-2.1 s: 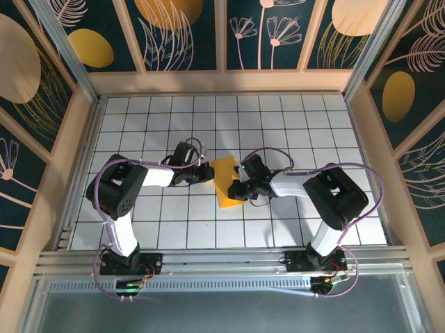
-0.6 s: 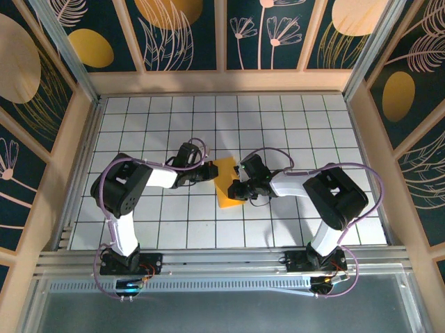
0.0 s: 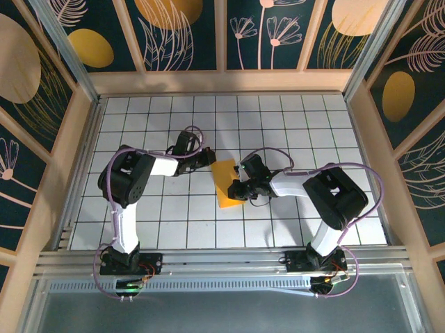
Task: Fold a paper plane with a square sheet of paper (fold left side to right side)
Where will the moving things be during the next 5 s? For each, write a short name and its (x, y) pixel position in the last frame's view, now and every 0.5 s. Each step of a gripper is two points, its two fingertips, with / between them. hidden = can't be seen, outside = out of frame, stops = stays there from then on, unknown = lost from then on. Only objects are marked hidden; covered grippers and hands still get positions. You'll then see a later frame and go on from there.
robot's left gripper: (214, 157)/(214, 157) (205, 152)/(205, 152) (210, 171)/(210, 171) (220, 180)/(220, 180) stops
robot's right gripper: (230, 197)/(230, 197) (230, 196)/(230, 196) (229, 196)/(229, 196) (229, 196)/(229, 196) (228, 195)/(230, 195) (239, 180)/(248, 183) (251, 188)/(266, 194) (243, 194)/(255, 197) (240, 195)/(248, 197) (236, 195)/(244, 197) (234, 190)/(241, 193)

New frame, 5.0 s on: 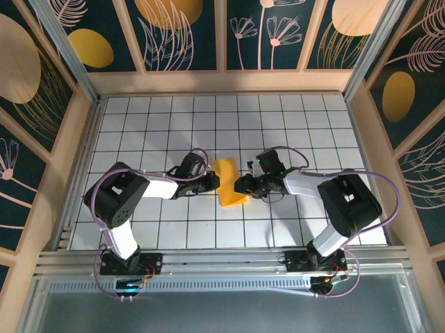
robot's left gripper: (219, 183)/(219, 183) (219, 183)/(219, 183) (219, 183)/(219, 183) (212, 172)/(217, 172) (211, 180)/(219, 183) (238, 195)/(250, 204) (235, 193)/(247, 202) (240, 196)/(240, 196) (236, 189)/(236, 189) (232, 189)/(232, 189) (230, 190)/(231, 190)
robot's right gripper: (234, 191)/(241, 193) (232, 180)/(238, 183) (234, 178)/(237, 179) (237, 180)/(237, 180) (237, 177)/(237, 177) (238, 177)/(238, 177) (238, 177)/(238, 177) (238, 177)/(238, 177) (241, 160)/(250, 164) (250, 186)/(251, 186) (244, 200)/(244, 200)

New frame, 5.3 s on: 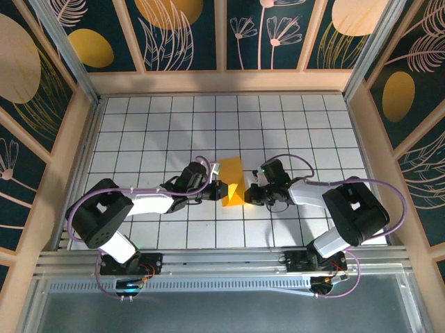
robot's left gripper: (229, 189)/(229, 189) (224, 188)/(224, 188) stops
robot's right gripper: (245, 200)/(245, 200) (245, 200)/(245, 200) (245, 200)/(245, 200) (245, 200)/(245, 200) (245, 200)/(245, 200) (245, 200)/(245, 200) (244, 197)/(244, 197) (234, 189)/(234, 189) stops

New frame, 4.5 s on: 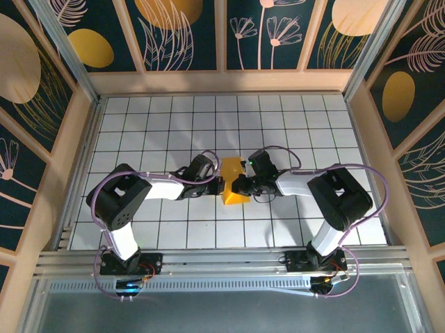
robot's left gripper: (223, 186)/(223, 186) (223, 185)/(223, 185) (219, 179)/(224, 180) (222, 188)/(223, 188) (230, 197)/(230, 197) (230, 199)/(230, 199) stops

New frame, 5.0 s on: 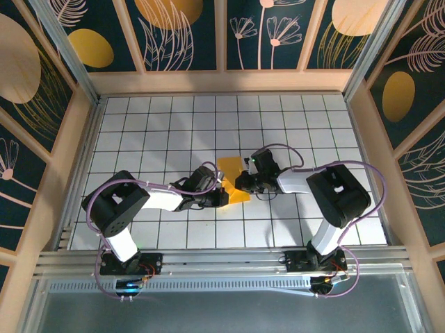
orange paper: (233, 180) (236, 175) (241, 170) (234, 176) (233, 176) stops
robot's left gripper: (228, 200)/(228, 200) (228, 200)/(228, 200) (228, 200)/(228, 200) (233, 186)/(233, 186) (231, 191)/(232, 191) stops
robot's right gripper: (236, 186)/(236, 186) (242, 180)/(242, 180) (248, 171)/(248, 171) (242, 177)/(242, 177) (240, 178)/(240, 178) (244, 175)/(244, 175) (245, 168)/(245, 168) (236, 182)/(236, 182) (239, 177)/(240, 177) (247, 168)/(247, 168) (236, 175)/(236, 175)

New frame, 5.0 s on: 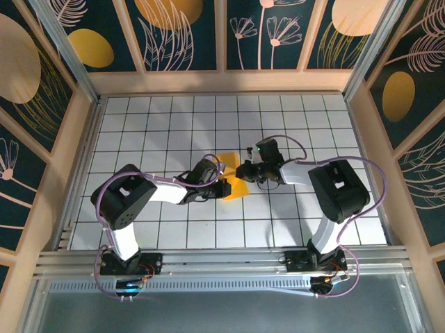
robot's left gripper: (231, 191)/(231, 191) (234, 189)/(234, 189) (234, 191)/(234, 191) (233, 195)/(233, 195) (232, 197)/(232, 197) (226, 201)/(226, 201) (212, 183)/(222, 181) (221, 179)/(224, 178) (218, 177)/(218, 177) (215, 176)/(215, 176) (214, 180)/(214, 180)
robot's right gripper: (236, 175)/(236, 175) (235, 179)/(235, 179) (235, 179)/(235, 179) (235, 179)/(235, 179) (235, 179)/(235, 179) (234, 178)/(236, 178) (238, 165)/(254, 169) (242, 172)/(256, 177) (237, 176)/(250, 180) (225, 170)/(235, 174) (221, 173)/(227, 175)

